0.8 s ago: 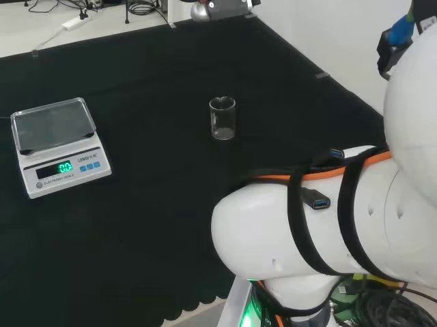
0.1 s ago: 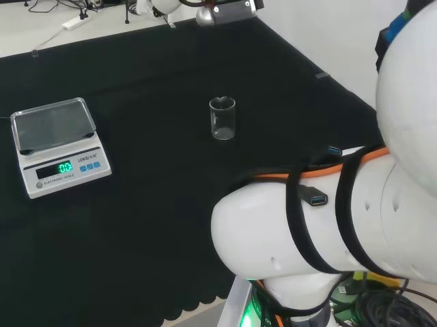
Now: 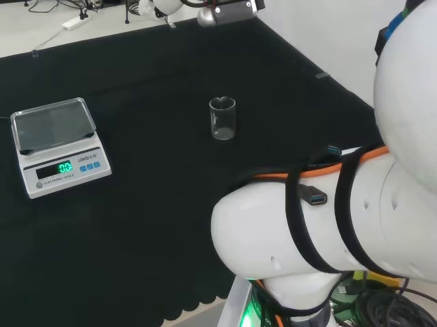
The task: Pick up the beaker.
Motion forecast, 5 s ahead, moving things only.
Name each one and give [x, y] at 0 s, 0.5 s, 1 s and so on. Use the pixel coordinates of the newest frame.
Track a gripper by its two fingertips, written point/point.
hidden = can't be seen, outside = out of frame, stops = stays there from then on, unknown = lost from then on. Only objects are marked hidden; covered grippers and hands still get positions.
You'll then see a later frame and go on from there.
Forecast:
robot gripper: [143, 10]/[201, 12] [162, 22]/[215, 22] [170, 45]/[220, 40] [180, 65]/[228, 58] [190, 78]/[235, 69] [189, 89]/[234, 80] [185, 107]/[229, 96] [191, 116]/[233, 106] [203, 120]/[242, 111] [201, 124]/[240, 114] [209, 129]/[237, 119]

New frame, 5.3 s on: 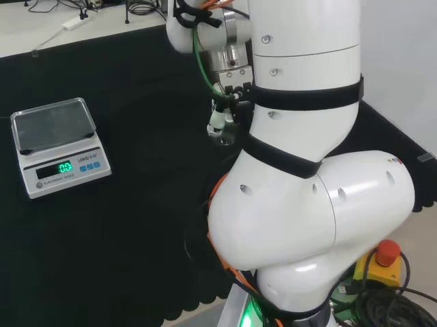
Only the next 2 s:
clear glass beaker: [223, 123] [223, 121] [220, 114] [199, 100] [182, 89]
robot gripper: [214, 131]/[234, 121] [211, 127]/[233, 119] [208, 120]/[229, 112] [186, 106]/[208, 98] [169, 94]/[191, 87]

